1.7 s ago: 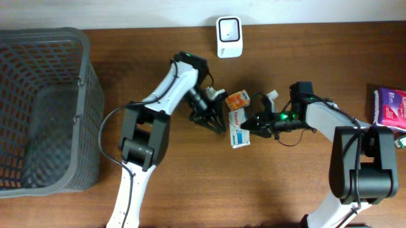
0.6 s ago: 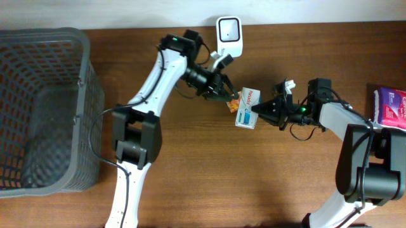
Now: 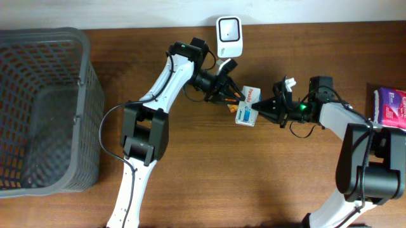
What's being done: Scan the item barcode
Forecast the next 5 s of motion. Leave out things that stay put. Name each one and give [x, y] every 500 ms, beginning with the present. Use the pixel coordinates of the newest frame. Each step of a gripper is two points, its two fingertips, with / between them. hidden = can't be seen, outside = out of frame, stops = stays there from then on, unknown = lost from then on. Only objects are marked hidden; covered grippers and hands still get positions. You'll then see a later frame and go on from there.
white and green medicine box: [248, 106] [245, 115] [242, 124] [242, 137] [242, 141] [242, 141] [241, 150] [236, 155] [235, 134] [244, 96] [240, 80]
robot's left gripper: [241, 103]/[245, 100] [229, 112]/[230, 112] [201, 120]/[212, 121] [199, 121]/[210, 123] [198, 122]/[211, 123] [198, 122]/[211, 123] [197, 122]/[211, 124] [195, 122]/[208, 123] [195, 122]/[207, 123] [171, 114]/[185, 112] [171, 115]/[185, 112]
robot's right gripper: [253, 108]/[253, 108] [255, 112]/[258, 119] [253, 108]/[265, 111] [258, 138]/[270, 139] [246, 139]/[265, 135] [251, 111]/[252, 111] [247, 154]/[263, 153] [242, 158]/[244, 157] [248, 132]/[248, 132] [253, 103]/[253, 103] [247, 67]/[248, 67]

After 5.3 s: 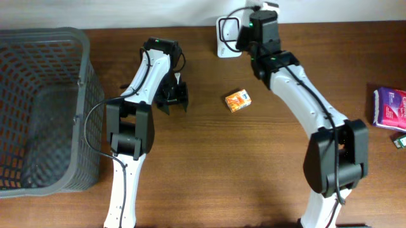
white and green medicine box: hidden hidden [270, 55] [270, 55] [270, 55] [283, 58] [291, 60] [291, 60] [320, 73] [339, 81] [338, 83]
robot's right gripper: [250, 27]/[250, 27] [242, 32]/[242, 32] [335, 36]/[336, 36] [275, 50]/[288, 58] [273, 60]/[282, 64] [285, 65]/[285, 65] [309, 48]/[322, 59] [287, 66]/[291, 69] [371, 70]/[371, 70] [324, 75]/[325, 75] [339, 82]/[340, 82]

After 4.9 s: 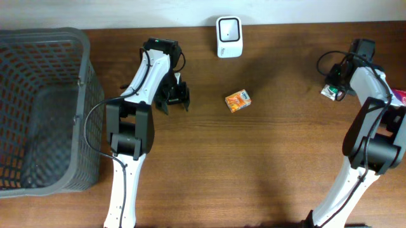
white and green medicine box: [338, 83] [339, 82] hidden hidden [377, 75] hidden hidden hidden [377, 75] stops
small orange box: [238, 101] [238, 101] [238, 101] [238, 101] [238, 100] [240, 105] [239, 128] [239, 130] [239, 131] [239, 112] [238, 88]
robot's left gripper: [169, 114]/[187, 111] [170, 114]/[187, 111] [171, 114]/[188, 111] [191, 118]/[208, 117] [210, 104]/[228, 107] [236, 84]/[236, 84] [224, 108]/[238, 109] [167, 103]/[196, 98] [161, 105]/[190, 102] [161, 105]/[190, 102] [159, 100]/[188, 97]
robot's right gripper: [338, 83]/[338, 84] [312, 72]/[319, 75] [349, 88]/[357, 93] [345, 75]/[358, 83] [315, 62]/[333, 80] [301, 84]/[324, 101] [302, 85]/[325, 101] [275, 83]/[299, 88] [234, 130]/[240, 124] [237, 126]/[237, 126] [243, 80]/[243, 80]

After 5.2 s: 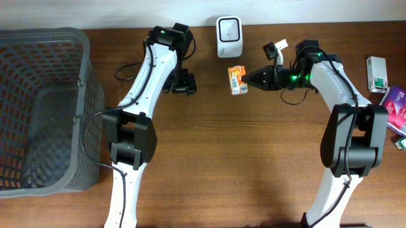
small orange box: [238, 80] hidden hidden hidden hidden [343, 77] stops
robot's left gripper: [158, 98]/[187, 95] [158, 98]/[187, 95] [158, 97]/[187, 95] [158, 97]/[187, 95] [158, 97]/[187, 95] [157, 97]/[186, 95] [157, 97]/[186, 95] [157, 97]/[186, 95] [157, 100]/[186, 99] [165, 97]/[198, 109] [134, 147]/[165, 154]
robot's right gripper: [243, 79]/[243, 79] [245, 19]/[245, 19] [261, 36]/[262, 36] [384, 84]/[401, 96] [320, 128]/[360, 137] [302, 157]/[338, 164] [285, 141]/[318, 134] [280, 141]/[312, 135] stops

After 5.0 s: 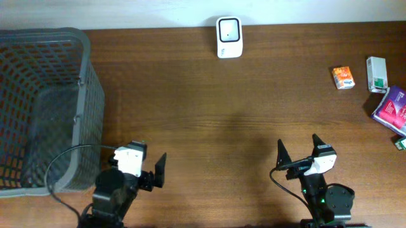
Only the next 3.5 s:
robot's left gripper: [132, 147]/[163, 154] [125, 136]/[161, 152] [52, 149]/[95, 133] [97, 144]/[134, 144] [85, 151]/[119, 143] [89, 149]/[124, 143] stops

